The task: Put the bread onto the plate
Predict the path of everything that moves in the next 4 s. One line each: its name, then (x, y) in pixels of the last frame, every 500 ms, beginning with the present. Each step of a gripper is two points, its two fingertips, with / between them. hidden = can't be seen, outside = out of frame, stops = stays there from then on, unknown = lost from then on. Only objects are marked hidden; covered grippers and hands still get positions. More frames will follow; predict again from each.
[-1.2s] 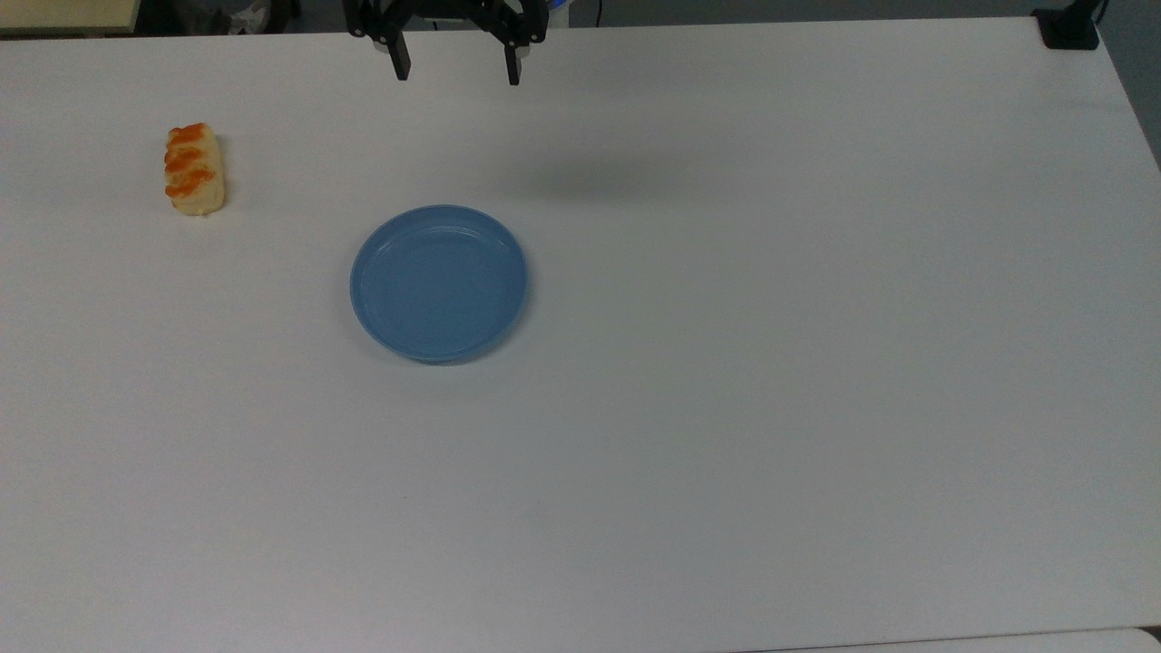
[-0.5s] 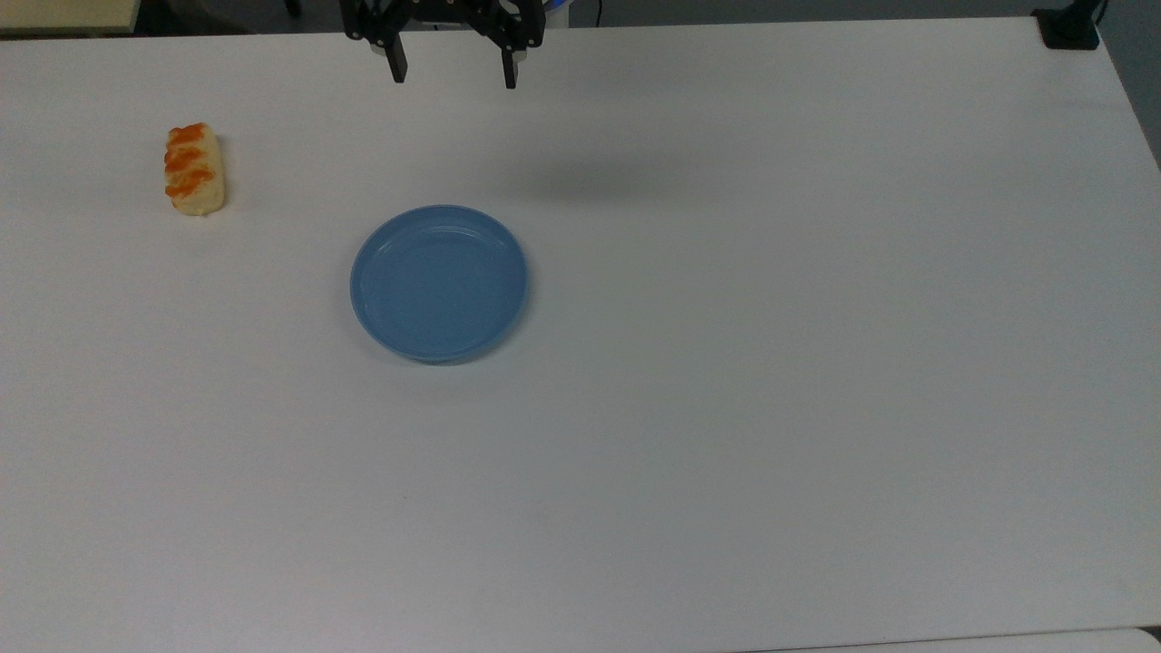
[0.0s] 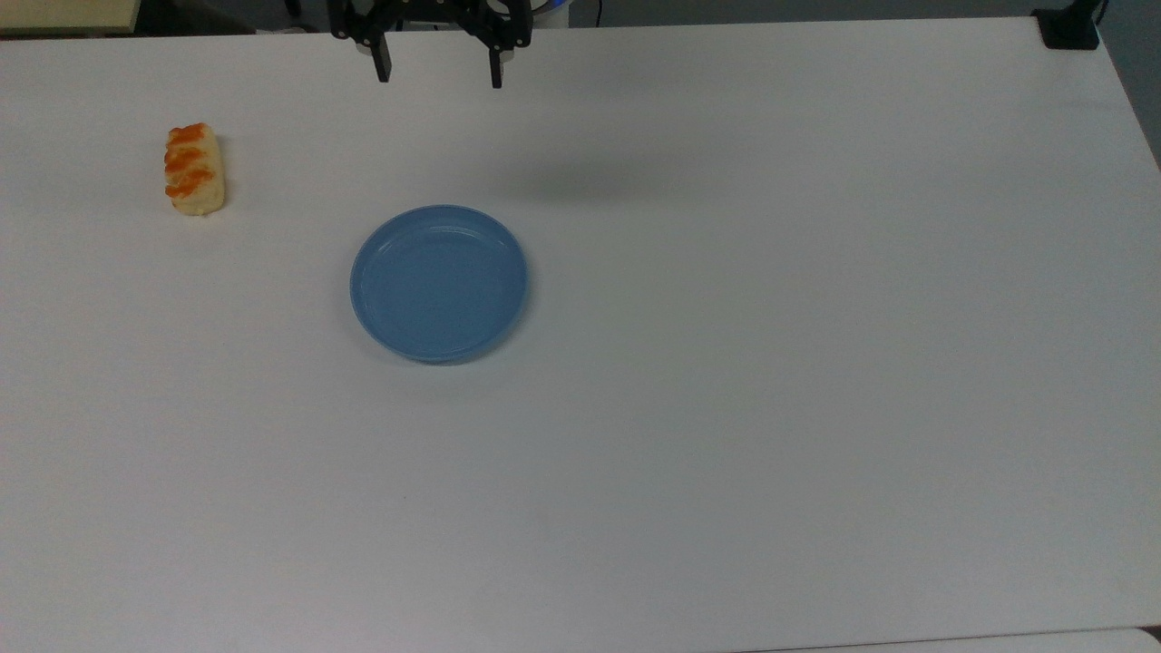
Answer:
toasted bread loaf: (194, 170) (194, 170) (194, 170) (194, 170) (197, 173) (210, 166) (328, 196) (417, 261) (432, 283)
gripper: (384, 68)/(484, 71) (297, 41)/(397, 49) (164, 21)/(258, 23) (141, 108)/(223, 110) (158, 176)/(231, 175) (181, 190)/(226, 189) (299, 196)/(347, 194) (399, 267)/(446, 268) (390, 295)/(465, 302)

